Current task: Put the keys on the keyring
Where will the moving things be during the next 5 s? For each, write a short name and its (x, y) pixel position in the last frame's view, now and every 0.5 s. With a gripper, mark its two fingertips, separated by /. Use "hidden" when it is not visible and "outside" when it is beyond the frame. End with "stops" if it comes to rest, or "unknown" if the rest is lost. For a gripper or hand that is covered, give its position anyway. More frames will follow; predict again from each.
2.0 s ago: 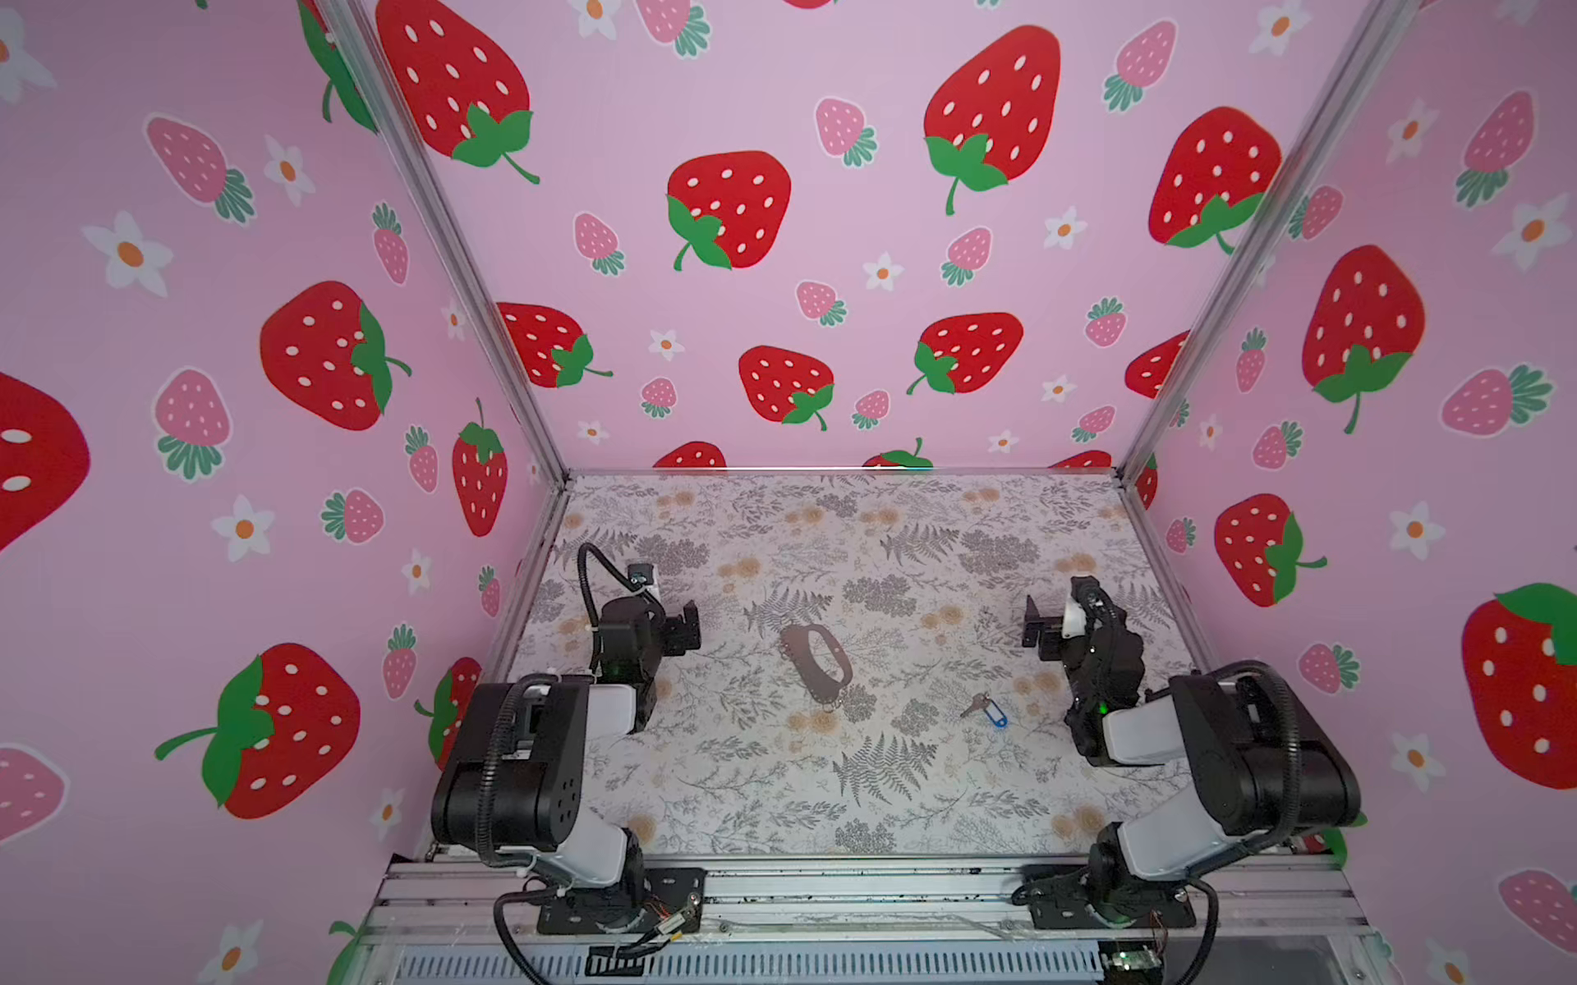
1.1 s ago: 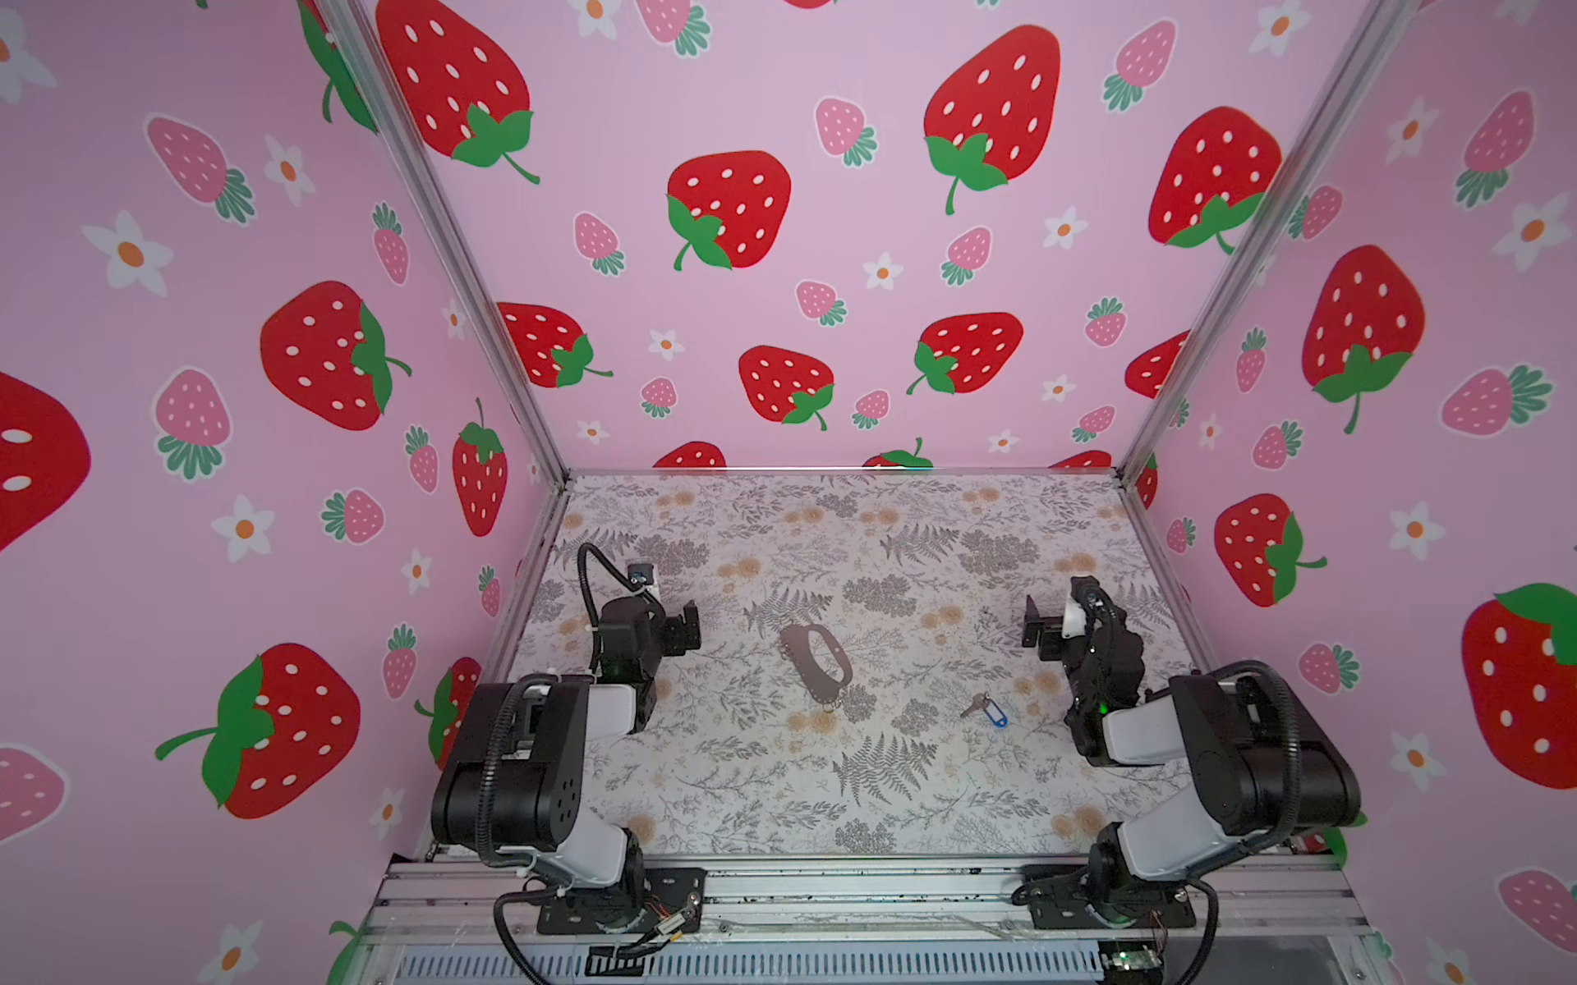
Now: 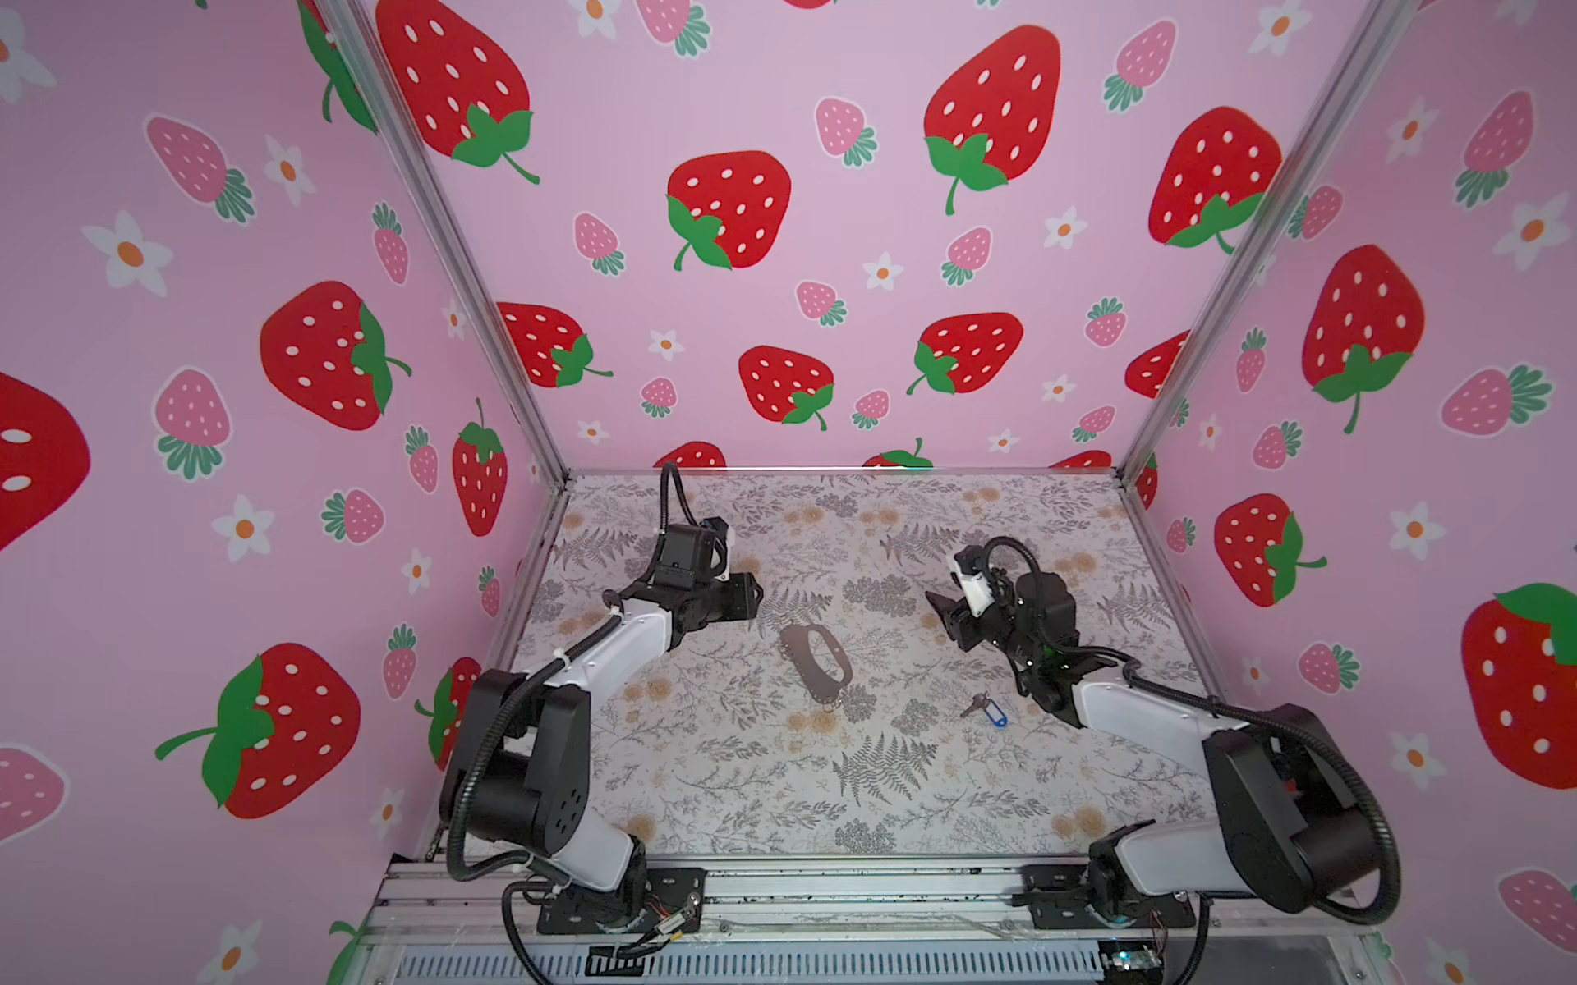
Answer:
flat metal keyring holder: (816, 662) (816, 662) (816, 662) (816, 662) (816, 662) (818, 660) (825, 655) (830, 663) (833, 680) (843, 691) (852, 698)
robot's left gripper: (735, 592)/(759, 590) (778, 624)/(792, 622) (780, 633)/(791, 635) (781, 634)/(790, 635) (784, 635)/(794, 638) (785, 643)/(790, 644) (796, 624)/(797, 624) (825, 610)/(826, 610) (840, 643)/(840, 643) (853, 655)/(853, 656) (861, 666)/(861, 667)
robot's right gripper: (929, 593)/(953, 577) (873, 639)/(881, 629) (874, 647)/(880, 639) (875, 652)/(881, 645) (875, 654)/(881, 646) (875, 655)/(882, 647) (876, 651)/(883, 643) (881, 625)/(888, 614) (884, 664)/(887, 651) (873, 661)/(873, 651) (866, 671)/(866, 659)

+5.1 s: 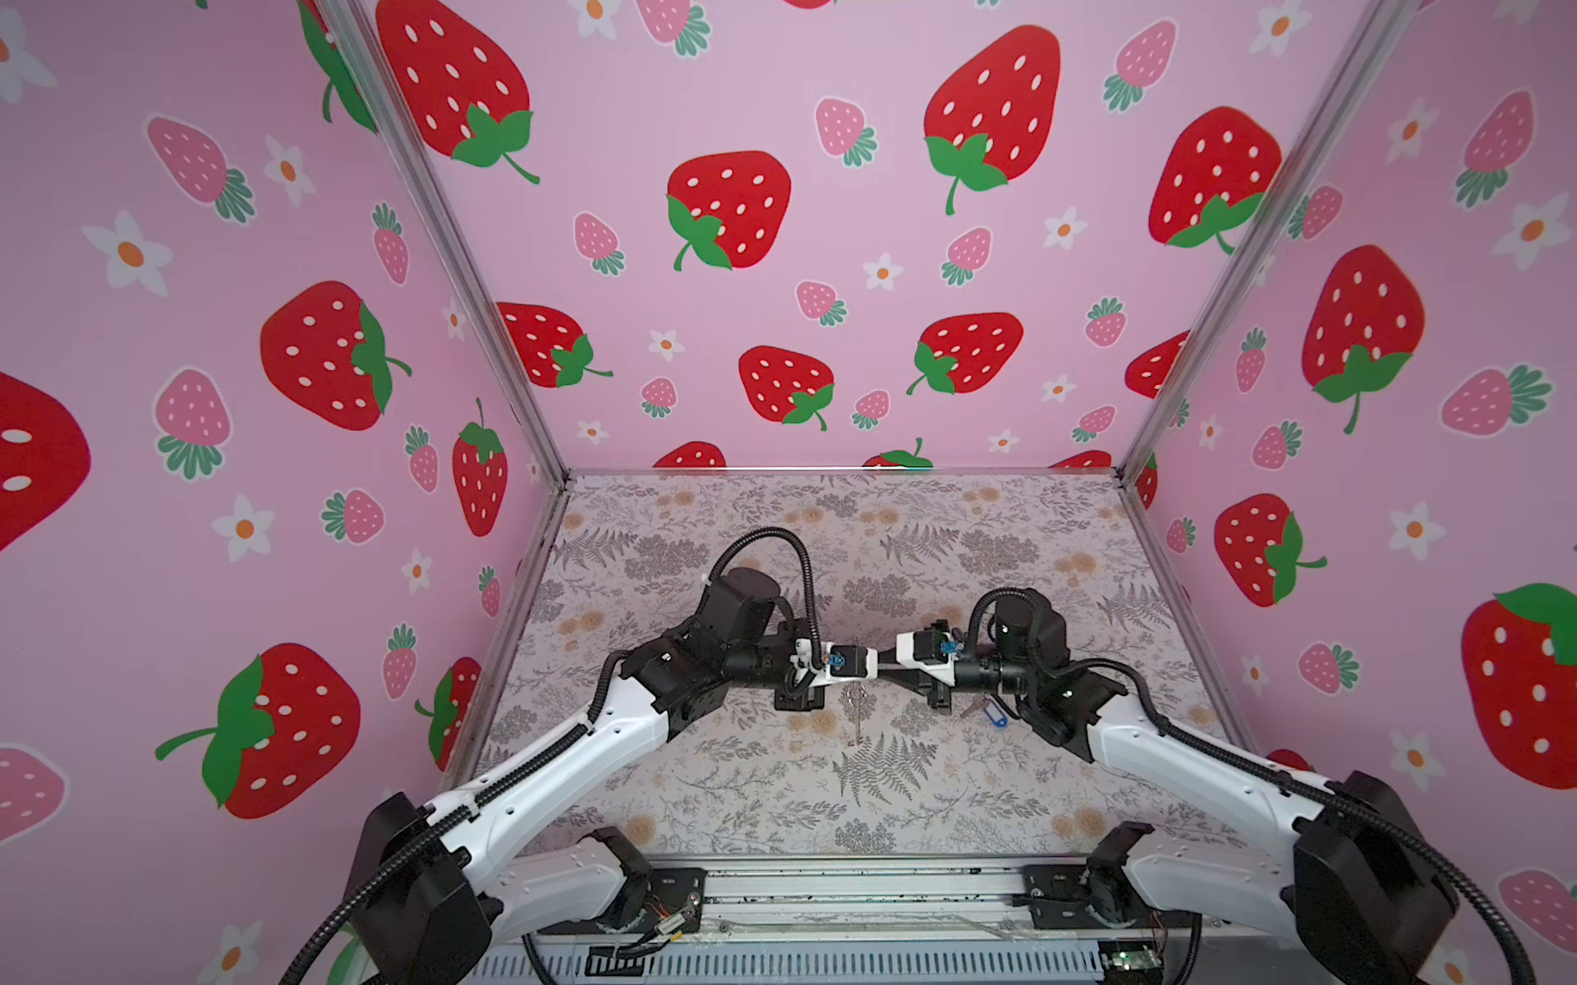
robot's left gripper: (863, 667)/(863, 667) (862, 667)/(862, 667) (829, 645)/(832, 661) (835, 652)/(838, 666) (852, 653)/(854, 663) (856, 662)/(856, 663) (849, 651)/(849, 651) stops
robot's right gripper: (865, 672)/(865, 661) (863, 670)/(863, 670) (863, 668)/(863, 668) (862, 660)/(862, 660) (863, 660)/(863, 660) (862, 664)/(865, 645) (879, 659)/(884, 639) (903, 651)/(914, 637) (962, 680)/(983, 676) (987, 692)/(1000, 693) (985, 696)/(995, 697)

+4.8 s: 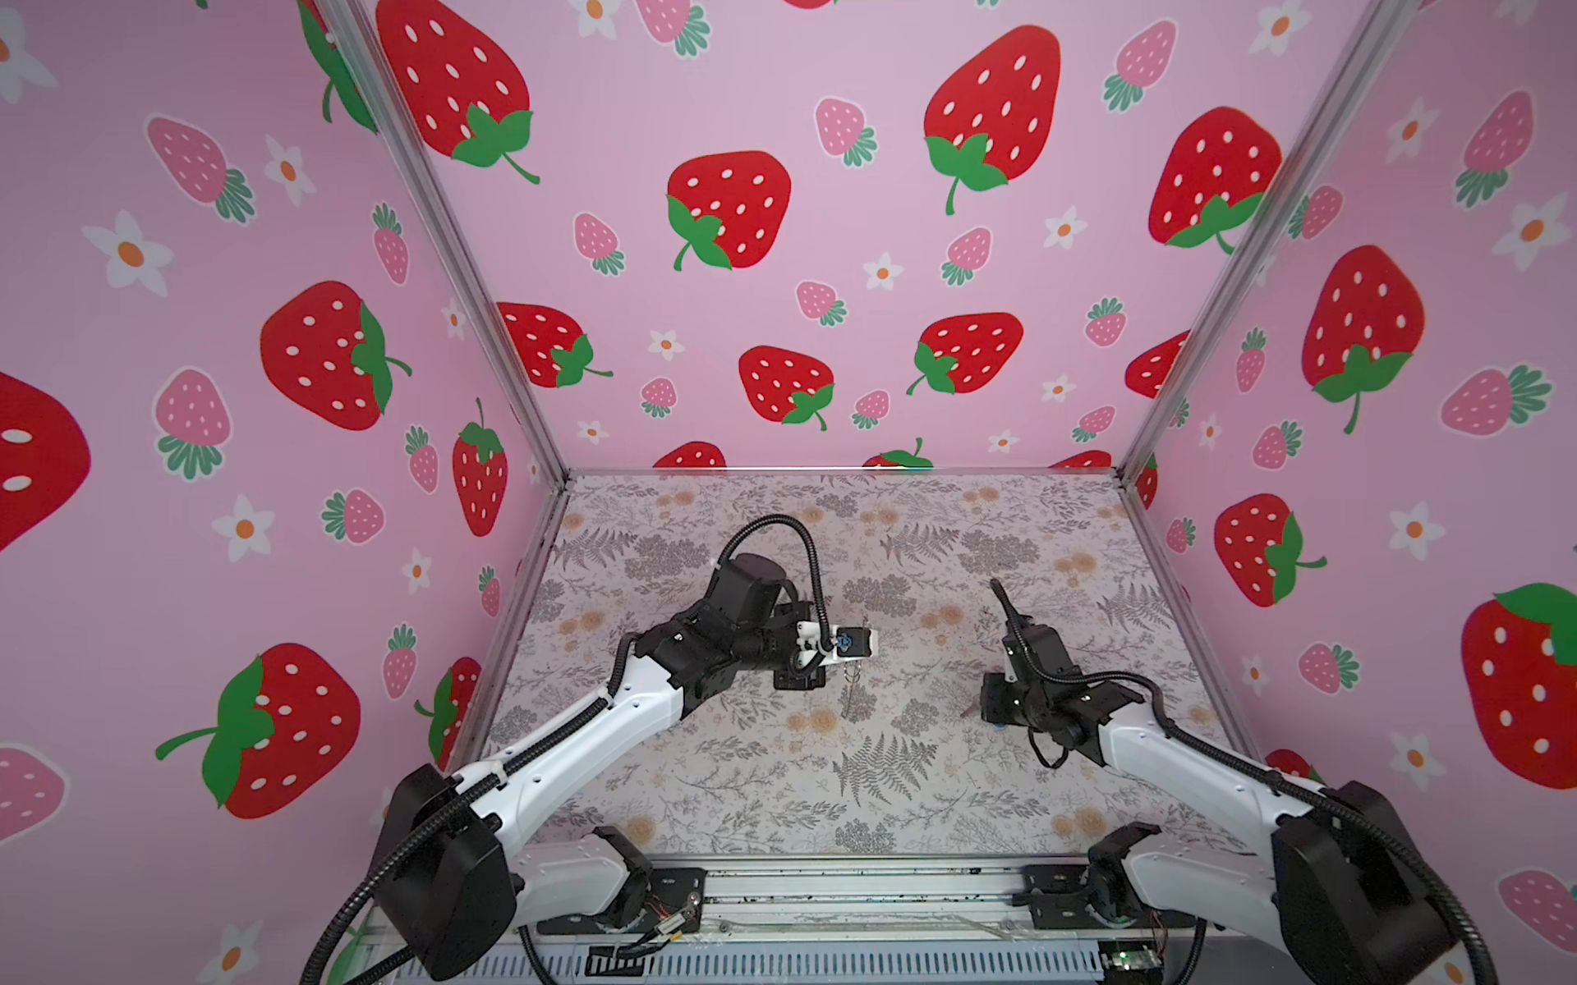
flat metal keyring holder: (853, 685) (855, 685) (855, 685) (855, 685) (860, 689) (863, 702) (864, 717) (867, 725) stops
key with blue tag: hidden hidden hidden (954, 662) (936, 666) (912, 676) (893, 686) (888, 693) (885, 696) stops
robot's left gripper: (854, 645)/(854, 645) (855, 645)/(855, 645) (855, 645)/(855, 646) (855, 647)/(855, 647) (859, 650)/(859, 650) (862, 667)/(862, 667) (869, 684)/(869, 684) (869, 690)/(869, 690) stops
robot's right gripper: (986, 693)/(995, 694) (984, 696)/(994, 697) (986, 698)/(991, 698) (987, 692)/(987, 692) (937, 650)/(937, 650) (916, 669)/(916, 668) (898, 676)/(898, 676) (881, 686)/(881, 686) (880, 690)/(880, 690) stops

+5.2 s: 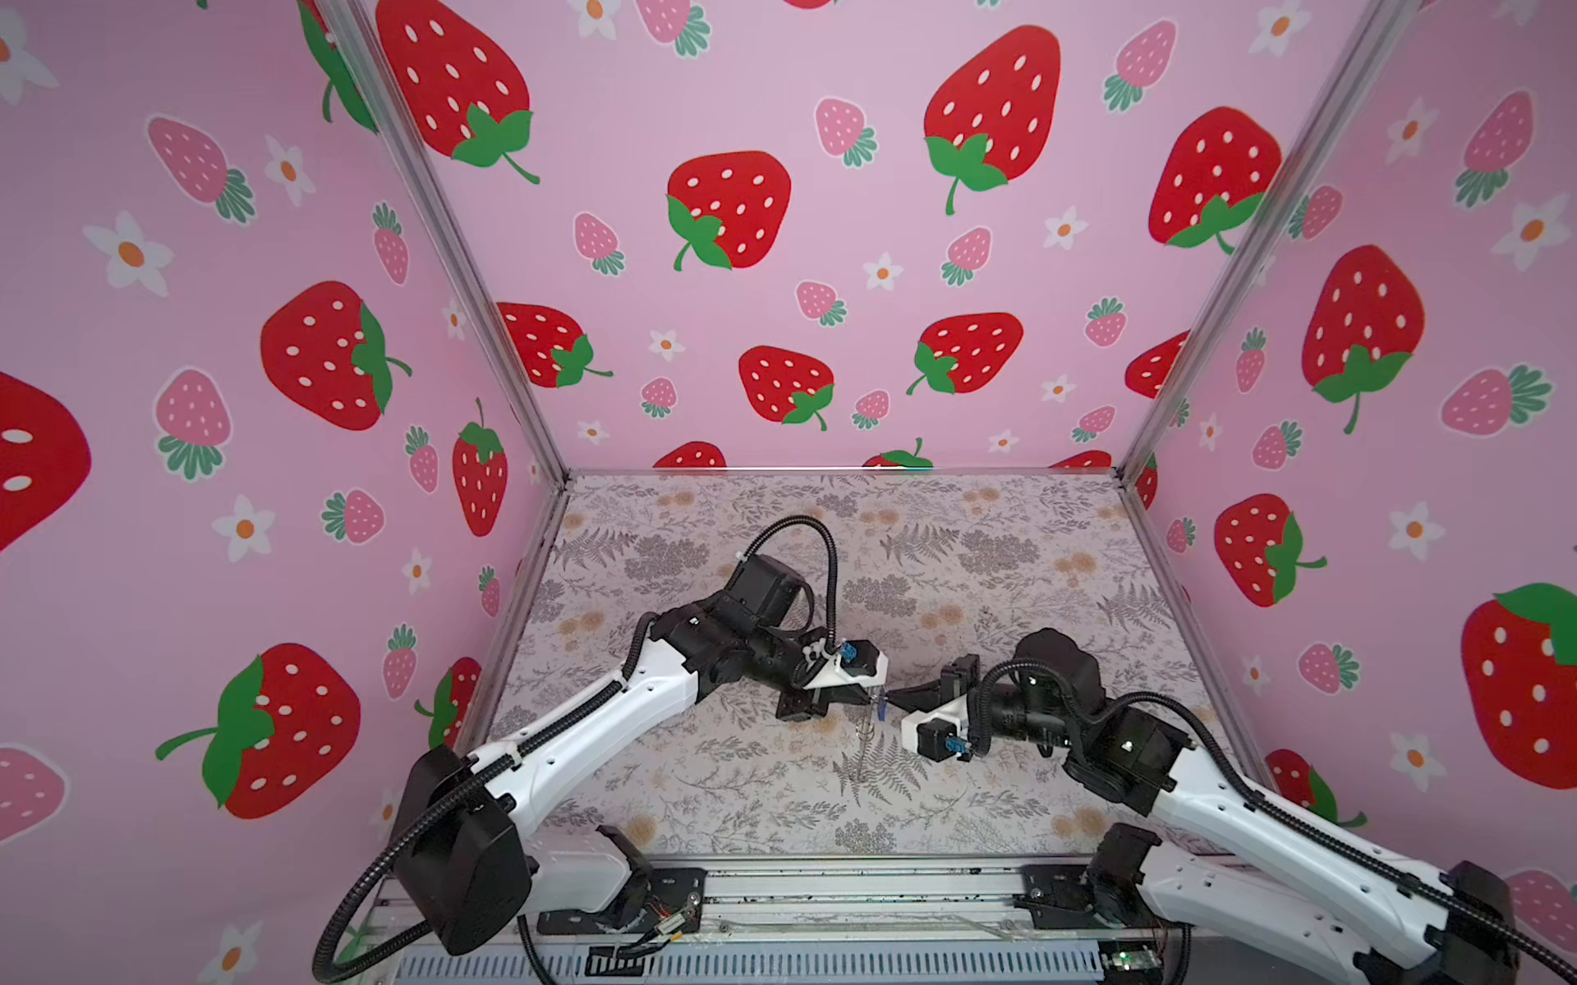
flat metal keyring holder: (870, 736) (870, 736) (871, 739) (872, 741) (870, 741) (870, 731) (877, 691) stops
key with blue tag: (880, 709) (880, 707) (879, 708) (877, 709) (875, 711) (876, 706) (887, 666) stops
robot's left gripper: (869, 696)/(869, 697) (871, 698)/(871, 698) (871, 703)/(871, 703) (871, 706)/(871, 706) (868, 707)/(868, 707) (868, 696)/(868, 696) (877, 658)/(877, 658) (878, 647)/(878, 647) (878, 649)/(878, 650) stops
robot's right gripper: (887, 697)/(887, 696) (886, 694)/(886, 694) (884, 699)/(884, 699) (882, 703)/(882, 702) (880, 707)/(880, 707) (885, 705)/(885, 704) (885, 684)/(890, 659) (891, 658)/(898, 641) (885, 656)/(890, 645) stops

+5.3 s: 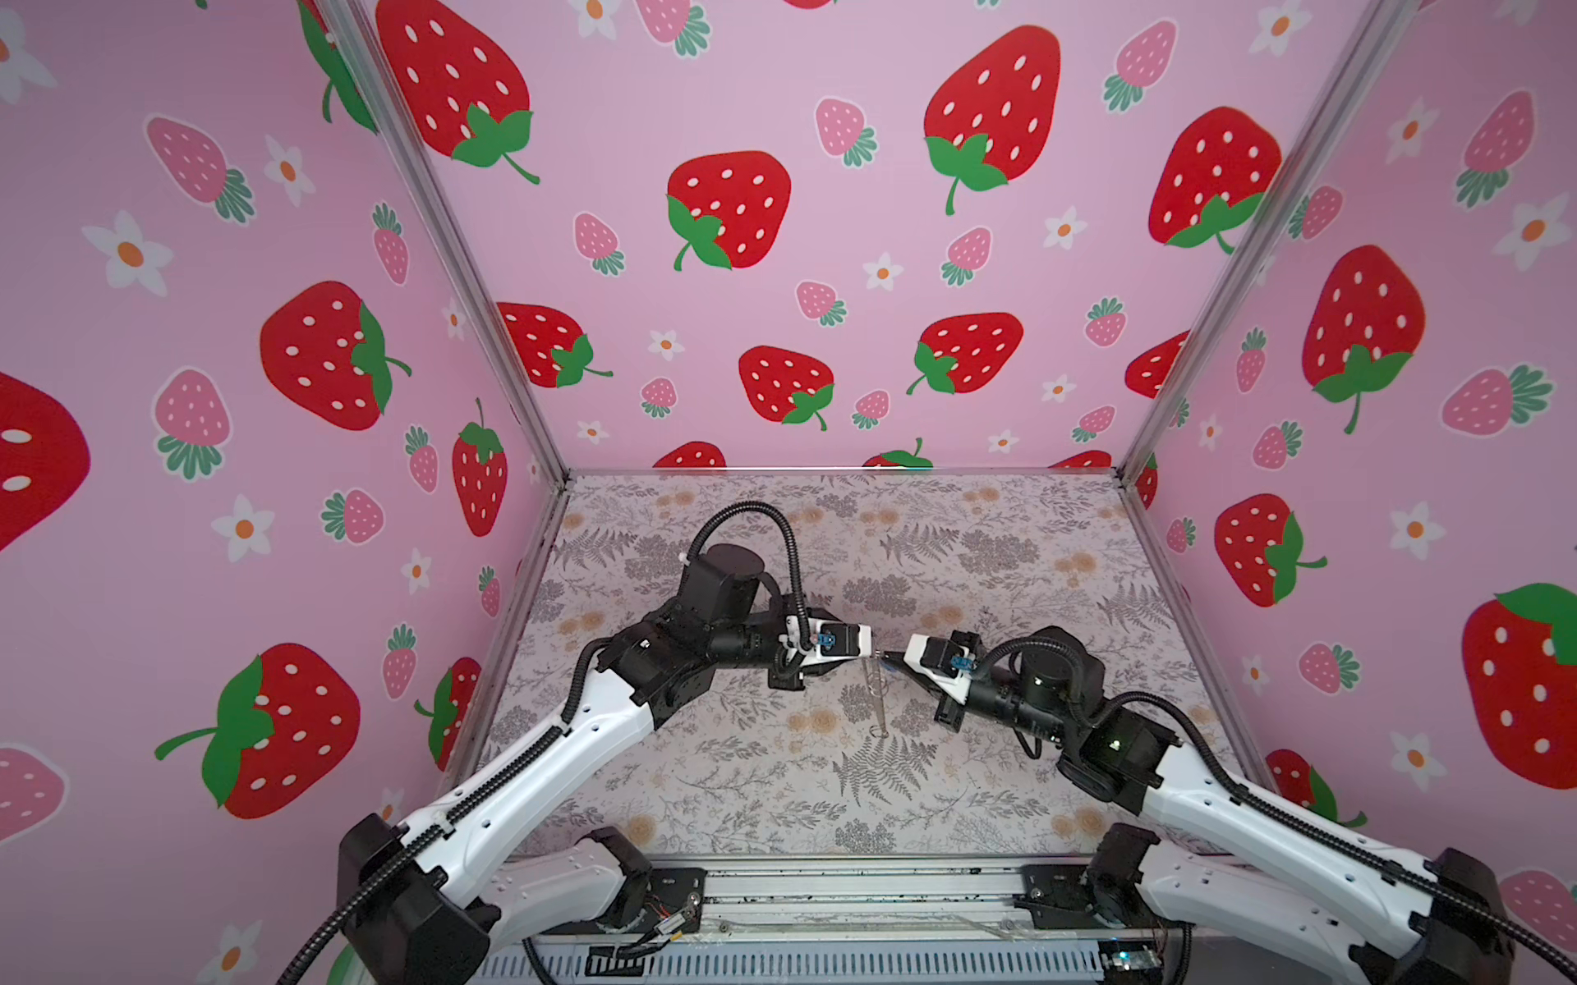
flat metal keyring holder: (877, 694) (870, 702) (877, 695) (874, 676) stops
key with blue tag: (882, 662) (887, 667) (887, 664) (889, 646) (887, 632) (887, 629) (893, 625) stops
robot's left gripper: (859, 631)/(859, 653) (875, 644)/(874, 660) (877, 652)/(877, 653) (878, 625)/(878, 625) (880, 622)/(880, 622) (881, 626)/(881, 626) (882, 624)/(882, 624) (886, 617)/(886, 618) (887, 607)/(887, 608) (889, 616)/(889, 616) (889, 622)/(889, 622)
robot's right gripper: (884, 657)/(884, 656) (882, 661)/(882, 660) (880, 657)/(881, 656) (898, 655)/(909, 634) (891, 648)/(902, 629) (882, 635)/(890, 622) (896, 621)/(897, 620) (906, 627)/(907, 626) (902, 640)/(914, 622) (910, 620)/(919, 606) (899, 628)/(903, 620)

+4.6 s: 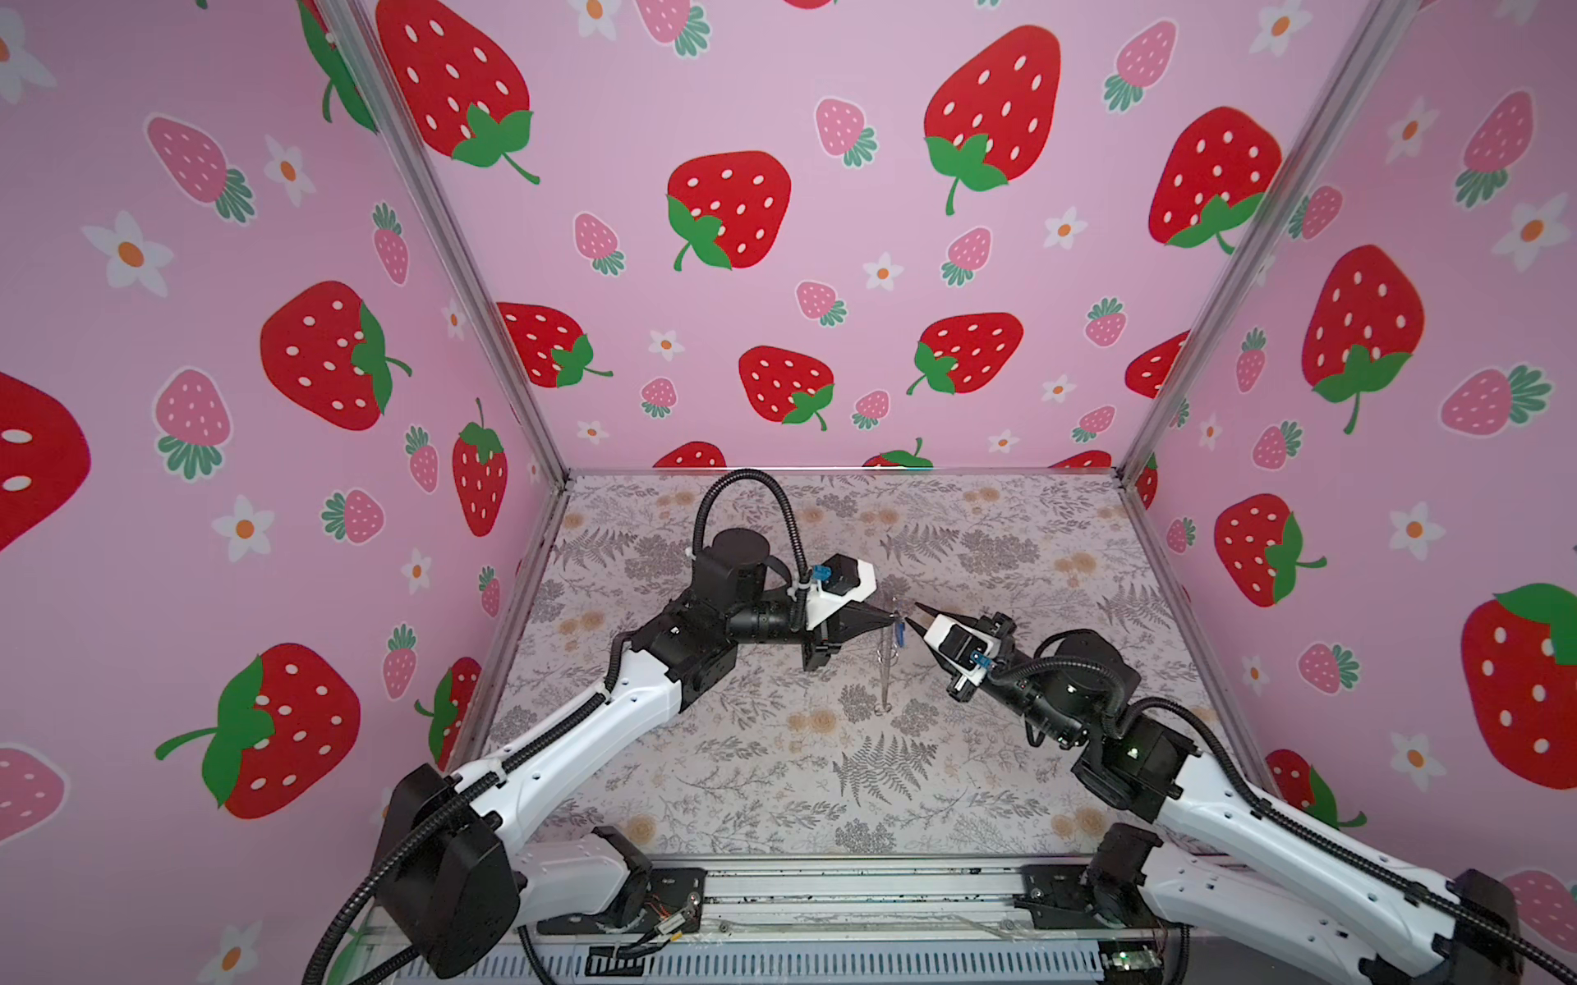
flat metal keyring holder: (885, 667) (883, 670) (885, 666) (881, 653) (886, 666) (887, 672) (887, 675) (887, 675) (902, 685) (911, 688) (914, 689)
robot's left gripper: (889, 619)/(889, 619) (889, 624)/(889, 624) (889, 615)/(889, 616) (895, 606)/(895, 607) (891, 619)/(891, 620) (891, 629)/(891, 629) (893, 631)/(893, 631) (893, 629)/(893, 631) (881, 596)/(883, 625) (899, 624)/(896, 646) (904, 633)/(901, 648)
robot's right gripper: (909, 617)/(917, 605) (900, 628)/(902, 622) (903, 625)/(903, 625) (901, 627)/(908, 613) (920, 626)/(926, 612) (904, 636)/(907, 624) (899, 633)/(902, 623) (901, 629)/(901, 629) (904, 637)/(904, 636) stops

